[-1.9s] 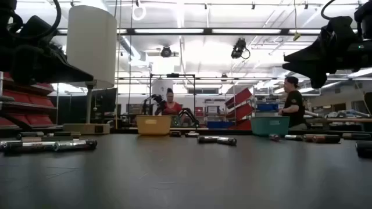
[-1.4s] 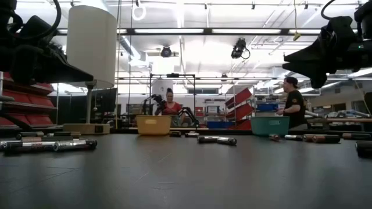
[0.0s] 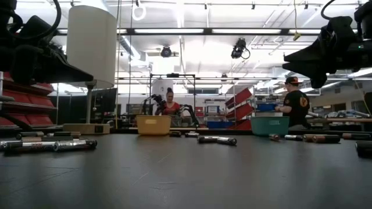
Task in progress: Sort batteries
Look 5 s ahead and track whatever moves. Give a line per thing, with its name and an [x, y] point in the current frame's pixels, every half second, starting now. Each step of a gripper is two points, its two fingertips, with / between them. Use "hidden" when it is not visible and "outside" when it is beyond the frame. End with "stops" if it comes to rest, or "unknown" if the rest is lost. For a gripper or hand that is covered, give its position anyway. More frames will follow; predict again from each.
left gripper: [93, 78]/[91, 77] [94, 70]/[91, 68] [95, 62]/[92, 60] [96, 59]/[94, 56] [97, 58]/[96, 53] [100, 57]/[99, 52] [106, 60]/[105, 56] [115, 67]/[114, 62] [124, 74]/[124, 69] [147, 81]/[148, 77] [194, 99]/[195, 95]
right gripper: [282, 66]/[284, 58] [283, 59]/[284, 50] [283, 51]/[285, 42] [275, 58]/[277, 49] [265, 68]/[267, 61] [244, 73]/[244, 66] [222, 73]/[220, 66] [222, 76]/[221, 70] [222, 79]/[222, 74] [223, 81]/[224, 77] [227, 68]/[228, 60]

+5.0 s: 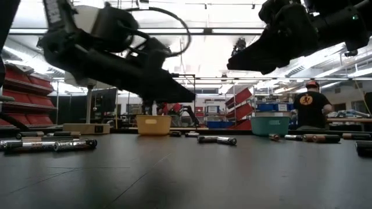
silver and black battery: [209, 139] [209, 139] [209, 139] [209, 139] [207, 137] [205, 133] [203, 131] hidden hidden hidden hidden
silver and black battery: [227, 141] [227, 141] [227, 141] [227, 141] [240, 139] [256, 137] [270, 136] [272, 136] [275, 135] stops
left gripper: [194, 99]/[195, 95] [217, 105]/[216, 102] [220, 117]/[215, 115] [222, 129]/[213, 129] [218, 133]/[210, 132] [212, 133]/[206, 132] [204, 132]/[200, 130] [190, 123]/[185, 121] [175, 113]/[170, 111] [168, 105]/[163, 104] [188, 103]/[186, 102]
right gripper: [227, 68]/[228, 60] [242, 66]/[244, 59] [242, 62]/[244, 54] [241, 57]/[244, 49] [242, 56]/[243, 48] [243, 55]/[243, 48] [245, 54]/[243, 48] [248, 57]/[246, 50] [251, 59]/[248, 53] [252, 60]/[249, 54] [248, 56]/[245, 52]

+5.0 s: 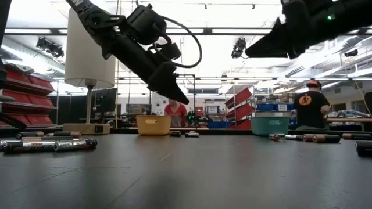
silver and black battery: [294, 138] [294, 138] [294, 138] [294, 138] [294, 138] [294, 138] [284, 130] [259, 109] [235, 89] [213, 64] [200, 49]
left gripper: [188, 103]/[186, 102] [197, 93]/[195, 92] [201, 127]/[196, 126] [209, 121]/[204, 119] [216, 114]/[213, 113] [200, 100]/[199, 98] [189, 91]/[190, 88] [194, 91]/[196, 86] [199, 91]/[201, 85] [209, 73]/[205, 63] [215, 61]/[207, 48]
right gripper: [248, 56]/[245, 52] [241, 46]/[239, 42] [246, 64]/[244, 60] [267, 94]/[264, 89] [288, 123]/[284, 117] [294, 135]/[289, 132] [285, 132]/[280, 130] [259, 111]/[254, 108] [232, 90]/[229, 87] [211, 65]/[209, 61] [199, 51]/[198, 46]

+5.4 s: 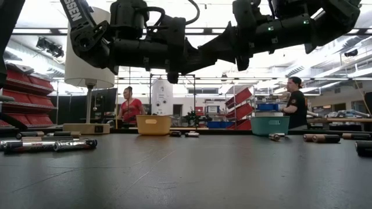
silver and black battery: [199, 51] [190, 69] hidden hidden hidden hidden hidden hidden hidden hidden hidden
copper and black battery: [274, 138] [274, 138] [274, 138] [274, 138] [274, 138] [274, 138] [275, 137] [276, 137] [271, 123] [267, 110] [263, 96]
left gripper: [214, 63]/[208, 51] [194, 73]/[194, 70] [167, 101]/[163, 100] [174, 101]/[172, 98] [181, 100]/[181, 97] [186, 100]/[188, 95] stops
right gripper: [198, 53]/[198, 49] [220, 56]/[216, 50] [220, 66]/[216, 60] [229, 80]/[225, 76] [237, 95]/[234, 92] [247, 109]/[244, 107] [263, 122]/[257, 121] [280, 135]/[270, 135] [275, 123]/[267, 122] [270, 110]/[264, 109] [265, 98]/[262, 96]

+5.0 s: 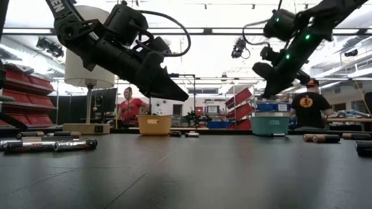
silver and black battery: [277, 135] [282, 136] [286, 136] [292, 136] [295, 136] [295, 137] [290, 129] [260, 110] [207, 92] [162, 89] [157, 97]
left gripper: [186, 100]/[188, 96] [186, 100]/[189, 96] [187, 99]/[189, 94] [188, 95]/[191, 90] [188, 95]/[191, 91] [188, 95]/[191, 91] [189, 94]/[192, 90] [183, 83]/[186, 79] [164, 71]/[167, 67] [141, 71]/[144, 67] [131, 73]/[133, 70]
right gripper: [265, 98]/[262, 96] [272, 102]/[265, 100] [282, 108]/[272, 106] [302, 120]/[294, 116] [300, 136]/[294, 133] [299, 138]/[295, 136] [293, 132]/[290, 130] [263, 112]/[259, 110] [208, 94]/[205, 91] [163, 91]/[160, 88] [158, 97]/[154, 94]

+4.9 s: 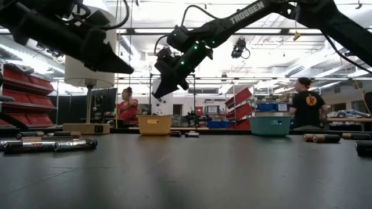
left gripper: [131, 73]/[134, 70] [130, 74]/[132, 70] [128, 74]/[131, 71] [130, 75]/[132, 71] [139, 78]/[142, 73] [149, 77]/[153, 71] [156, 73]/[162, 64] [153, 71]/[156, 63] [121, 75]/[120, 55] [88, 85]/[89, 56] [67, 99]/[74, 70]
right gripper: [158, 99]/[154, 95] [159, 90]/[155, 87] [160, 81]/[157, 78] [175, 78]/[171, 75] [194, 80]/[191, 76] [207, 73]/[204, 69] [215, 60]/[213, 55] [214, 64]/[212, 58] [208, 66]/[205, 56] [208, 72]/[206, 61] [210, 76]/[209, 66]

